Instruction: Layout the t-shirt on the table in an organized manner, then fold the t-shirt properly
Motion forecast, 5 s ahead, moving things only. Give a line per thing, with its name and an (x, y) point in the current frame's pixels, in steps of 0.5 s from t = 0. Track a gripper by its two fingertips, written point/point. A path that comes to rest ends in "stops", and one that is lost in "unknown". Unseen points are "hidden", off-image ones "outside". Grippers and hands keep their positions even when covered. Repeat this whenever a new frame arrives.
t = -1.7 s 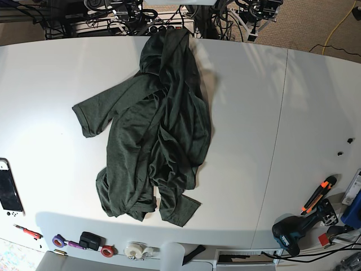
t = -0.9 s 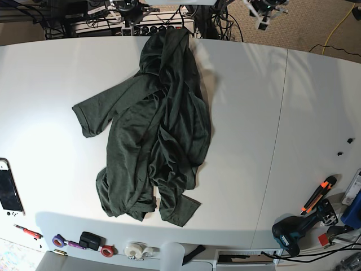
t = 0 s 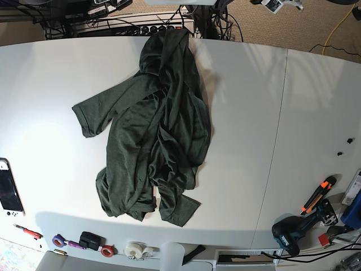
dark green long-sleeved t-shirt: (153, 131) (153, 131) (153, 131) (153, 131) (153, 131) (153, 131) (153, 131) (153, 131) (153, 131) (147, 130) (140, 129)
robot's left gripper: (255, 4)/(254, 3) (243, 24)/(243, 23) (244, 54)/(244, 54) (239, 87)/(238, 87) (239, 109)/(239, 109) (233, 125)/(232, 124) (226, 121)/(223, 118) (228, 122)/(221, 117) (228, 122)/(221, 117) (229, 123)/(222, 118) (229, 126)/(222, 120)
robot's right gripper: outside (111, 29)/(110, 29) (102, 63)/(101, 63) (98, 101)/(97, 101) (94, 114)/(94, 114) (94, 121)/(94, 121) (90, 120)/(85, 120) (76, 122)/(61, 119) (94, 126)/(80, 124) (42, 102)/(41, 102) outside

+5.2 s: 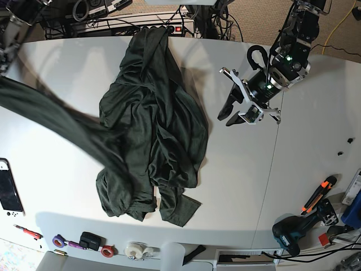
dark green long-sleeved t-shirt: (135, 128) (131, 129) (129, 129) (128, 128) (128, 128) (128, 128) (128, 128) (128, 128) (127, 128) stops
robot's right gripper: outside outside outside outside (41, 166)/(30, 163) (102, 183)/(90, 182) (94, 184)/(82, 183) (94, 178)/(81, 176) (87, 175)/(86, 174) (66, 188)/(65, 187) (61, 142)/(60, 142)

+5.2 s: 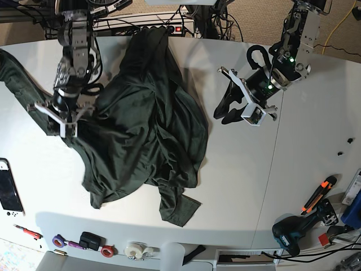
robot's left gripper: (225, 124)/(218, 119) (225, 128)/(218, 123) (207, 110)/(202, 103) (173, 78)/(169, 70) (170, 76)/(167, 68) (171, 76)/(167, 68) (171, 76)/(167, 68) (173, 80)/(165, 66) (161, 61)/(154, 48) (159, 54)/(159, 53) (204, 102)/(204, 102)
robot's right gripper: (55, 127)/(54, 127) (47, 104)/(46, 104) (48, 122)/(47, 122) (42, 148)/(41, 148) (38, 124)/(28, 121) outside (8, 59)/outside (11, 54)/(11, 54) (15, 53)/(15, 53) stops

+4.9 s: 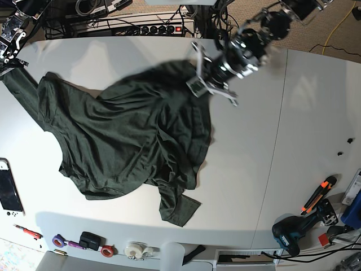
dark green long-sleeved t-shirt: (128, 130) (129, 134) (130, 134) (132, 134) (135, 134) (140, 134) (144, 134) (148, 134) stops
robot's left gripper: (192, 93)/(191, 92) (236, 126)/(235, 126) (229, 125)/(223, 120) (228, 139)/(222, 134) (228, 139)/(222, 134) (227, 139)/(221, 134) (227, 139)/(221, 134) (227, 142)/(221, 138) (227, 142)/(221, 138) (227, 143)/(221, 138) (235, 159)/(225, 151)
robot's right gripper: (16, 53)/(15, 53) (26, 47)/(25, 47) (34, 43)/(34, 42) (69, 61)/(69, 61) (101, 60)/(101, 60) (133, 54)/(133, 54) (153, 61)/(152, 62) (183, 81)/(183, 81) (202, 110)/(201, 110) (230, 67)/(229, 67) (210, 83)/(203, 90)

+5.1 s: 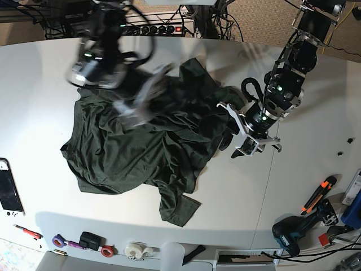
dark green long-sleeved t-shirt: (149, 136) (149, 136) (149, 136) (143, 132) (135, 127) (132, 126) (129, 125) (130, 126) (131, 127) stops
robot's left gripper: (235, 159)/(225, 152) (236, 156)/(226, 149) (235, 155)/(224, 148) (232, 145)/(222, 138) (216, 129)/(206, 117) (204, 121)/(193, 108) (196, 117)/(184, 104) (211, 123)/(210, 122) (254, 166)/(253, 166) (238, 155)/(238, 155) (254, 175)/(254, 175)
robot's right gripper: (183, 100)/(174, 106) (68, 98)/(62, 93) (99, 109)/(94, 102) (77, 105)/(76, 105) (48, 99)/(46, 99) (42, 96)/(41, 95) (42, 96)/(41, 95) (39, 92)/(38, 92) stops

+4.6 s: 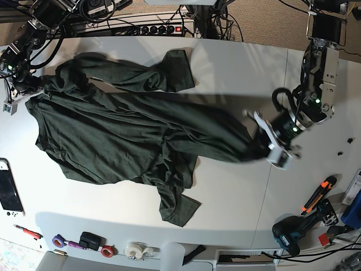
robot's left gripper: (246, 161)/(246, 161) (252, 174)/(252, 173) (248, 172)/(247, 172) (252, 166)/(244, 162) (241, 146)/(234, 140) (236, 144)/(229, 134) (233, 137)/(232, 135) (233, 153)/(232, 152) (245, 193)/(244, 192) (240, 180)/(239, 179) (269, 182)/(268, 181)
robot's right gripper: (38, 92)/(37, 91) (38, 92)/(36, 92) (38, 92)/(36, 92) (38, 92)/(36, 92) (38, 92)/(36, 92) (38, 92)/(36, 91) (38, 92)/(36, 91) (42, 91)/(41, 91) (45, 95)/(44, 95) (43, 100)/(42, 99) (45, 98)/(38, 95)

